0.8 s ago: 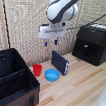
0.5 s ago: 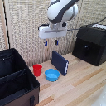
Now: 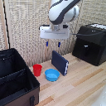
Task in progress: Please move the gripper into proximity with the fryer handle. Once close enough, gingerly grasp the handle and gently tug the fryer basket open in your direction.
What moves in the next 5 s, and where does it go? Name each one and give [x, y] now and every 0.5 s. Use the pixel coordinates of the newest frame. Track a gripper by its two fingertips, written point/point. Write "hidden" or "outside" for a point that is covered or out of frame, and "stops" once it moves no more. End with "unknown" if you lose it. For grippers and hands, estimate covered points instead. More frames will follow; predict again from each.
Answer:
gripper: [59, 46]/[48, 45] [61, 48]/[52, 47] [65, 49]/[57, 48] [70, 49]/[62, 47] [75, 47]/[67, 45] [82, 47]/[74, 45] [88, 48]/[80, 45] [89, 49]/[81, 46] [88, 51]/[82, 48] [88, 51]/[84, 49] [86, 52]/[82, 51]

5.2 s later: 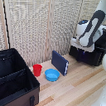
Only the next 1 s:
black air fryer basket: [87, 52] [85, 53] [82, 56]
gripper: [84, 53]/[81, 51] [81, 54]/[78, 53] [76, 59]/[73, 57]

